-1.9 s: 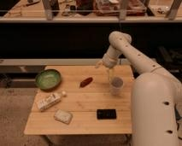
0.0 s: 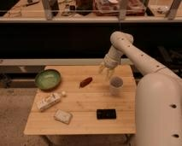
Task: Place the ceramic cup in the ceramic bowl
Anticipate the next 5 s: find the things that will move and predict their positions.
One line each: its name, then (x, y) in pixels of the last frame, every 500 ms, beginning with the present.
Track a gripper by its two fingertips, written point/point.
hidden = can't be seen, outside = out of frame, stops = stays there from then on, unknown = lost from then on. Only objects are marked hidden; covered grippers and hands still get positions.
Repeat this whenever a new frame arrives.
robot's right gripper: (105, 80)/(98, 73) (104, 79)/(98, 73) (105, 79)/(99, 72) (113, 80)/(100, 66) (127, 78)/(115, 63) (126, 77)/(117, 64) (125, 75)/(119, 66) (124, 77)/(118, 68) (125, 78)/(119, 69) (124, 78)/(118, 70) (125, 82)/(118, 73)

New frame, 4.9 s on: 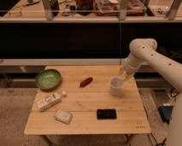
translucent plastic cup: (116, 86) (116, 86) (117, 86) (115, 86) (113, 87) (111, 87) (110, 87) (110, 87) (110, 87) (111, 87) (109, 87)
robot's right gripper: (125, 81)/(118, 73) (124, 83)/(118, 74) (123, 85)/(117, 77) (127, 88)/(116, 74) (126, 87)/(113, 72) (125, 92)/(112, 77) (124, 95)/(111, 80) (122, 99)/(108, 85) (118, 97)/(110, 90) (118, 96)/(111, 88) (114, 91)/(107, 84)

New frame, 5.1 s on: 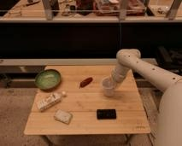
translucent plastic cup: (108, 87) (104, 85) (110, 85) (113, 84) (109, 82) (106, 80) (103, 79) (100, 78) (95, 77) (91, 76) (87, 75)
robot's right gripper: (114, 89)/(106, 82) (104, 83)/(101, 79) (106, 84)/(105, 83) (110, 83)/(109, 82) (111, 78)/(110, 77) (109, 75)/(108, 74) (106, 73)/(106, 72) (100, 71)/(99, 70) (93, 68)/(92, 68) (86, 67)/(85, 66) (84, 67)/(80, 64)

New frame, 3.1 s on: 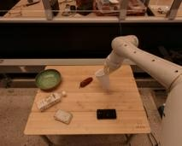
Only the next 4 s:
translucent plastic cup: (103, 79) (99, 78) (94, 77) (90, 76) (86, 75) (82, 74) (77, 74) (73, 73) (70, 72)
robot's right gripper: (106, 73)/(105, 72) (98, 70)/(97, 70) (92, 68)/(91, 67) (85, 66)/(84, 66) (85, 67)/(80, 63) (82, 70)/(76, 67) (77, 70)/(71, 66) (76, 69)/(70, 66) (71, 67)/(64, 64)

